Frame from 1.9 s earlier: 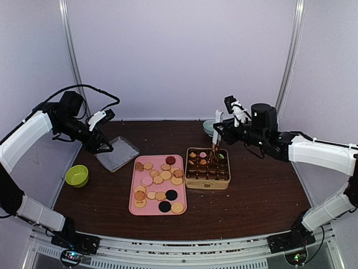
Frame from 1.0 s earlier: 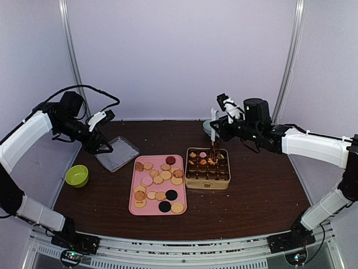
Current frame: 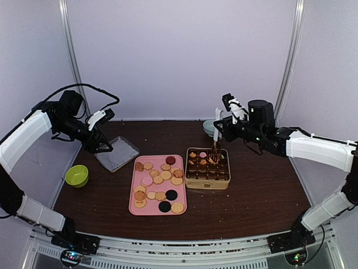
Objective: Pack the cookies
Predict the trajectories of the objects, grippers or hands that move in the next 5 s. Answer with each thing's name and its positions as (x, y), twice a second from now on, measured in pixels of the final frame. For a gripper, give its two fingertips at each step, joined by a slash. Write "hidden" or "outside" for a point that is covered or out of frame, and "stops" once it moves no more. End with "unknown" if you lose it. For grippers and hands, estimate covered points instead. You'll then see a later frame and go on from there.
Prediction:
white-handled metal tongs: (217, 135) (217, 135) (218, 133) (219, 130) (219, 129) (216, 132) (215, 132) (213, 132) (211, 129) (171, 140) (148, 155)
robot's left gripper: (107, 141)/(112, 150) (108, 141)/(112, 149) (108, 141)/(112, 149) (108, 141)/(112, 149) (108, 141)/(112, 149) (108, 141)/(112, 149) (108, 141)/(112, 149) (108, 141)/(112, 149) (108, 142)/(112, 150) (104, 141)/(109, 150) (98, 142)/(106, 155)
robot's right gripper: (215, 123)/(220, 121) (217, 122)/(222, 120) (213, 124)/(217, 122) (217, 116)/(222, 114) (216, 116)/(222, 114) (212, 121)/(217, 120) (214, 118)/(219, 117) (212, 124)/(217, 123) (213, 118)/(217, 117) (168, 128)/(172, 125) (129, 158)/(133, 154)

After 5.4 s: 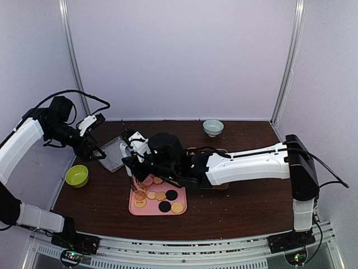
white-handled metal tongs: (130, 167) (130, 170) (133, 173) (160, 162) (196, 145) (223, 133) (223, 136) (222, 137) (221, 136) (211, 132) (166, 148)
brown chocolate chip cookie: (140, 196) (140, 196) (142, 194) (166, 182) (200, 167) (225, 155) (224, 157) (224, 159) (221, 163) stops
robot's left gripper: (97, 144)/(105, 156) (97, 144)/(105, 156) (97, 144)/(105, 156) (97, 144)/(105, 156) (98, 143)/(105, 156) (98, 143)/(106, 156) (98, 143)/(106, 156) (98, 142)/(106, 155) (98, 141)/(106, 154) (98, 140)/(105, 153) (89, 139)/(99, 153)
robot's right gripper: (123, 161)/(129, 155) (123, 164)/(129, 158) (126, 168)/(132, 163) (132, 156)/(137, 152) (199, 115)/(204, 113) (222, 122)/(227, 120) (221, 124)/(225, 122) (219, 126)/(224, 124) (218, 127)/(223, 124) (211, 120)/(216, 118) (153, 143)/(158, 138)

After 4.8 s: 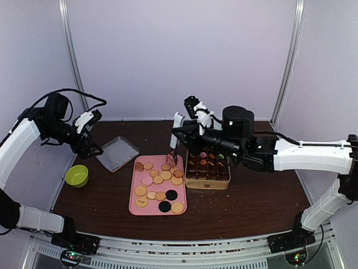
white-handled metal tongs: (175, 140) (147, 166) (146, 170) (145, 174) (146, 174) (149, 164) (180, 149) (193, 143) (192, 145) (192, 142) (186, 140)
small round tan cookie: (152, 195) (152, 195) (152, 195) (152, 195) (151, 194) (155, 184) (182, 170) (192, 165) (192, 167) stops
robot's right gripper: (173, 131)/(177, 127) (141, 158)/(146, 153) (140, 165)/(145, 159) (139, 166)/(145, 160) (140, 172)/(145, 165) (139, 156)/(144, 150) (181, 130)/(187, 126) (191, 133)/(197, 129) (189, 135)/(196, 131) (190, 134)/(195, 130) (187, 127)/(192, 124)

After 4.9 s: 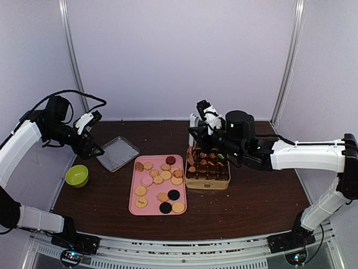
white-handled metal tongs: (192, 139) (161, 146) (151, 173) (153, 177) (154, 177) (170, 151) (190, 141) (203, 143) (203, 145) (203, 144) (190, 148)
tan leaf-shaped cookie: (163, 197) (163, 197) (163, 197) (163, 197) (164, 195) (171, 170) (188, 161) (202, 163) (202, 167) stops
robot's right gripper: (189, 129)/(195, 126) (153, 140)/(159, 135) (144, 166)/(151, 159) (147, 170)/(153, 163) (149, 172)/(153, 167) (159, 148)/(164, 144) (199, 130)/(204, 128) (201, 133)/(206, 130) (200, 135)/(205, 132) (199, 134)/(206, 130) (199, 125)/(205, 121)

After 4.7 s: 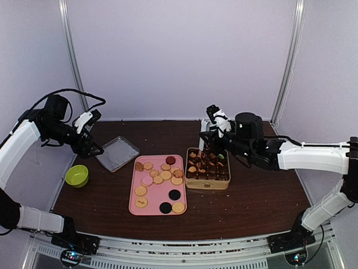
white-handled metal tongs: (203, 143) (184, 151) (154, 160) (138, 157) (139, 161) (143, 159) (147, 164) (148, 169) (149, 170) (150, 168) (156, 160)
round golden biscuit: (146, 183) (146, 183) (146, 183) (146, 183) (146, 182) (148, 179) (151, 185) (152, 189) (152, 190) (153, 190) (157, 182)
round pink cookie: (147, 180) (147, 180) (147, 180) (147, 180) (146, 180) (147, 179) (149, 184) stops
robot's right gripper: (200, 134)/(206, 130) (188, 132)/(194, 127) (149, 151)/(155, 145) (134, 150)/(141, 144) (136, 151)/(141, 146) (139, 148)/(145, 143) (143, 153)/(148, 148) (143, 157)/(149, 152) (144, 154)/(150, 148) (145, 147)/(149, 144) (151, 140)/(156, 137)

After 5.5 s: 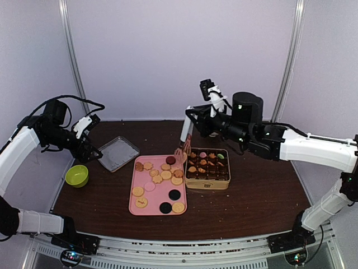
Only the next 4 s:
white-handled metal tongs: (186, 134) (214, 142) (216, 142) (212, 143) (211, 145) (215, 144) (210, 142) (189, 138) (166, 138)
round golden biscuit: (182, 157) (212, 164) (214, 163) (212, 164) stops
robot's left gripper: (92, 143)/(102, 155) (92, 143)/(102, 155) (92, 142)/(102, 154) (92, 142)/(102, 154) (92, 142)/(102, 154) (95, 142)/(104, 154) (102, 141)/(109, 151) (137, 134)/(137, 146) (149, 142)/(147, 150)
robot's right gripper: (187, 112)/(192, 110) (218, 119)/(222, 117) (217, 119)/(222, 117) (212, 123)/(216, 121) (212, 126)/(216, 124) (218, 124)/(222, 122) (221, 119)/(226, 117) (198, 116)/(201, 115) (182, 111)/(184, 111)

